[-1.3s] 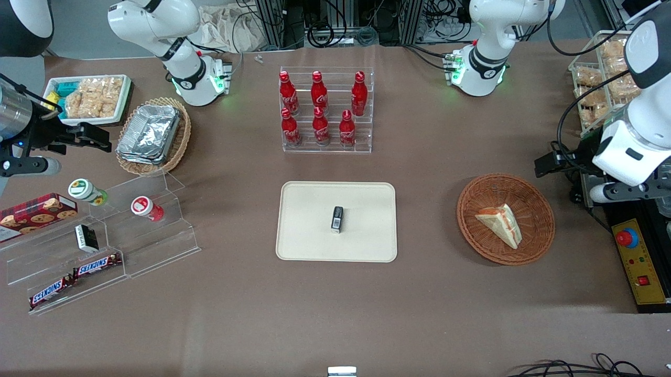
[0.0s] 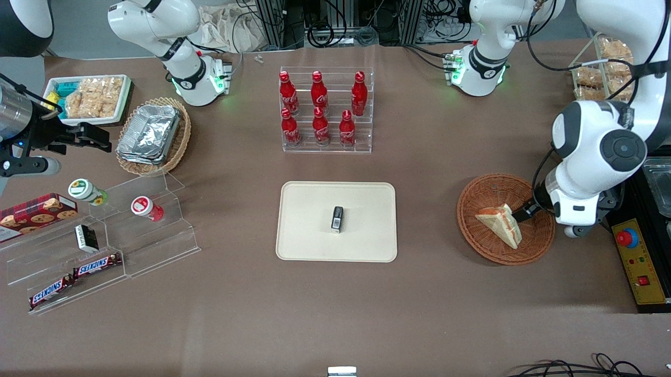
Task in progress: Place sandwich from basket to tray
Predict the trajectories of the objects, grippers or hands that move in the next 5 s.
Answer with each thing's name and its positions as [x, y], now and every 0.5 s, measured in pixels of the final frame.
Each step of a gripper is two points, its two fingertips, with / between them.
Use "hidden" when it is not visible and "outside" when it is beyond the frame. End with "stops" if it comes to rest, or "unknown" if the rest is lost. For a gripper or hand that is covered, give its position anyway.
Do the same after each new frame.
triangular sandwich: [502, 223] [502, 223] [502, 223] [502, 223] [505, 222] [517, 201] [444, 187] hidden hidden hidden hidden
gripper: [520, 219]/[542, 199] [512, 228]/[529, 206] [507, 231]/[523, 209] [501, 233]/[516, 211] [502, 227]/[508, 218] [516, 205]/[521, 200] [446, 174]/[453, 172] [388, 221]/[395, 221] [379, 230]/[385, 230] [375, 230]/[386, 229] [366, 232]/[395, 232]

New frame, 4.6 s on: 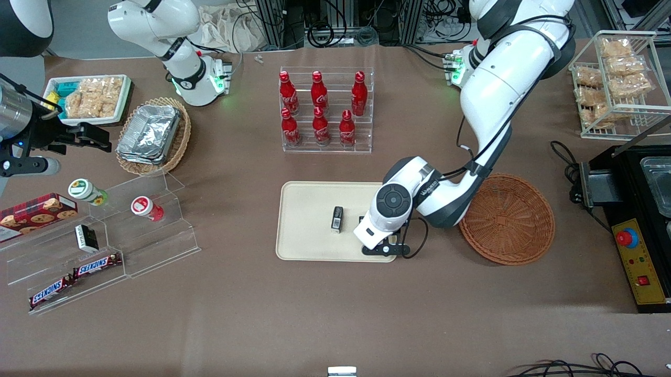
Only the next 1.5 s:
gripper: [374, 229]/[388, 229] [367, 233]/[396, 232] [419, 219]/[455, 211] [476, 181]/[513, 173]

